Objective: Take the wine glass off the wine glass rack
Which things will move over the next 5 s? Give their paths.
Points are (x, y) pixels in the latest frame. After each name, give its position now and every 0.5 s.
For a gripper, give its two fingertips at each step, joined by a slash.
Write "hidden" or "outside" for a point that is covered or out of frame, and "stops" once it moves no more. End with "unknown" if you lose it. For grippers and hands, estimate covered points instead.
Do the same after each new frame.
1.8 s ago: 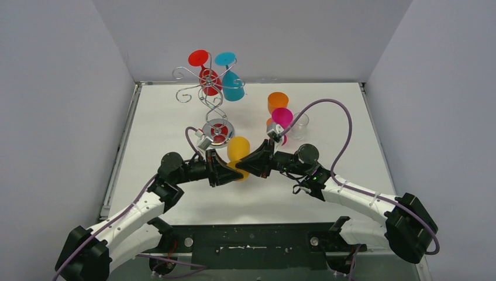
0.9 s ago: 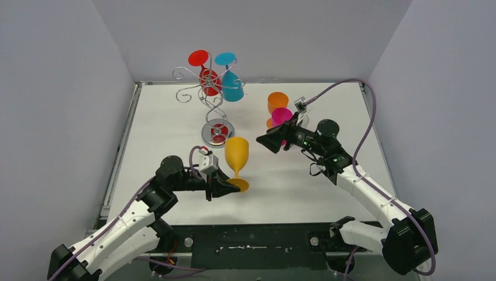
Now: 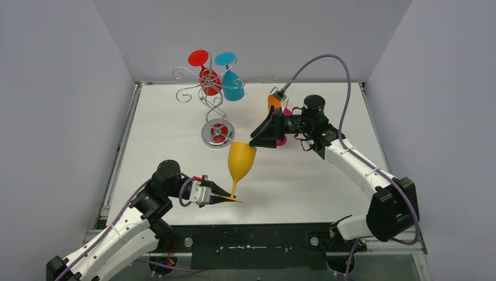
yellow wine glass: (240, 166) (241, 167) (242, 169) (243, 171) (244, 172) (245, 171) (248, 168) (261, 158) (289, 151) (303, 147) (300, 142)
robot's left gripper: (236, 198)/(236, 199) (236, 199)/(236, 201) (234, 198)/(234, 200) (234, 200)/(233, 201) (234, 198)/(232, 206) (234, 189)/(231, 209) (231, 177)/(232, 198) (209, 152)/(223, 171) (185, 145)/(207, 157) stops
robot's right gripper: (250, 143)/(251, 135) (250, 148)/(248, 143) (244, 157)/(242, 154) (246, 160)/(245, 159) (245, 161)/(245, 160) (246, 161)/(246, 160) (244, 166)/(245, 165) (258, 152)/(260, 151) (290, 144)/(292, 144) (305, 141)/(307, 141) (295, 135)/(297, 135)

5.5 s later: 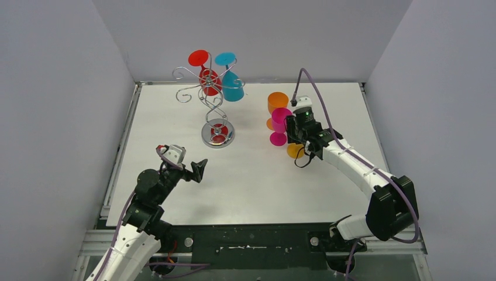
robot's right gripper: (292, 134)/(302, 133) (287, 121)/(306, 118) (260, 89)/(280, 86) (229, 82)/(244, 76) (214, 89)/(231, 79) (216, 76)/(236, 65) (216, 87)/(236, 76) (216, 88)/(235, 77) (208, 94)/(227, 83) (204, 98)/(224, 85) (213, 88)/(236, 76)

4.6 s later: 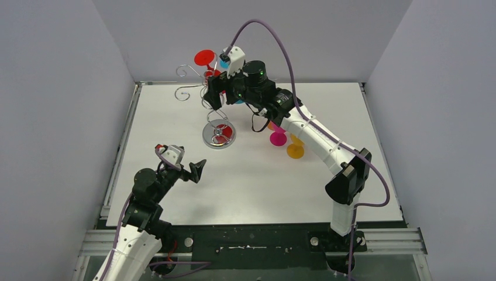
blue wine glass: (234, 82) (235, 82) (235, 82) (239, 94) (236, 116) (236, 116) (235, 116) (235, 116) (235, 116) (235, 108) (234, 103)
red wine glass: (212, 75) (212, 75) (212, 75) (219, 78) (234, 93) (234, 93) (234, 93) (234, 93) (233, 93) (235, 89) (234, 86)
chrome wire glass rack: (213, 104) (213, 104) (213, 105) (209, 110) (209, 115) stops
robot's right gripper: (205, 97)/(225, 83) (217, 89)/(239, 77) (216, 96)/(236, 86) (202, 112)/(220, 99) (185, 129)/(204, 113) (190, 121)/(211, 103) (245, 82)/(269, 76) (238, 88)/(253, 86) (237, 91)/(245, 91) (238, 89)/(239, 89) (237, 87)/(238, 87)

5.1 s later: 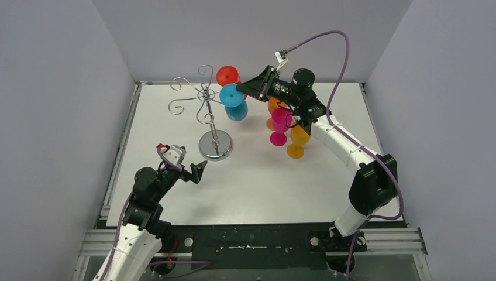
blue wine glass: (234, 102) (233, 102) (236, 106) (236, 109) (229, 108) (231, 102) (240, 102) (252, 104) (256, 117) (247, 142) (243, 156)
robot's left gripper: (185, 147)/(206, 160) (185, 147)/(207, 160) (186, 147)/(207, 160) (186, 148)/(207, 160) (186, 148)/(207, 160) (186, 148)/(207, 160) (186, 147)/(207, 159) (186, 143)/(206, 150) (205, 146)/(217, 156) (228, 157)/(231, 166) (242, 165)/(243, 167)
robot's right gripper: (237, 87)/(237, 88) (236, 86)/(237, 87) (240, 88)/(241, 88) (238, 93)/(239, 94) (232, 91)/(233, 92) (235, 84)/(236, 85) (248, 83)/(248, 84) (261, 84)/(262, 85) (258, 115)/(259, 115) (244, 148)/(245, 147) (243, 155)/(244, 153)

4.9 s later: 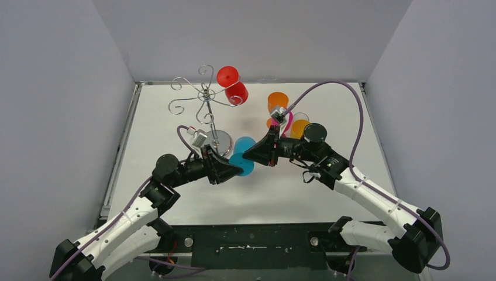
blue wine glass: (243, 156) (239, 154) (242, 158) (238, 153) (236, 161) (241, 172) (243, 177) (241, 176) (243, 177) (243, 178) (244, 168)
robot's left gripper: (241, 165)/(243, 168) (241, 167)/(242, 168) (243, 170)/(245, 174) (245, 172)/(245, 173) (238, 189)/(238, 190) (235, 202)/(234, 204) (233, 205)/(233, 207) (233, 204)/(232, 206) (233, 205)/(232, 207) (232, 203)/(230, 210) (231, 185)/(230, 210)
robot's right gripper: (243, 154)/(243, 153) (243, 160)/(244, 157) (243, 162)/(244, 161) (243, 166)/(248, 152) (267, 131)/(278, 125) (259, 138)/(263, 133) (245, 149)/(245, 145) (243, 165)/(243, 162) (243, 165)/(243, 165) (243, 166)/(243, 166) (245, 162)/(245, 161)

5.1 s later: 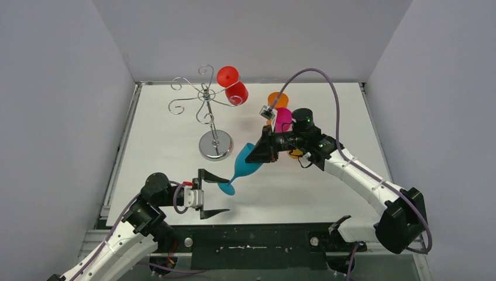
blue wine glass: (244, 166) (254, 155) (264, 160) (278, 154) (279, 150) (278, 148) stops
robot's left gripper: (230, 181)/(230, 208) (209, 156)/(225, 177) (195, 149)/(215, 164) (190, 149)/(211, 163) (189, 149)/(210, 162) (189, 150)/(210, 162) (190, 150)/(211, 163) (190, 150)/(211, 162) stops
robot's right gripper: (246, 160)/(246, 159) (255, 153)/(256, 152) (257, 164)/(259, 163) (275, 151)/(276, 150) (269, 145)/(271, 144) (270, 142)/(273, 141) (267, 139)/(273, 137) (259, 115)/(280, 110) (247, 77)/(264, 76) (227, 69)/(237, 67) (230, 70)/(234, 69)

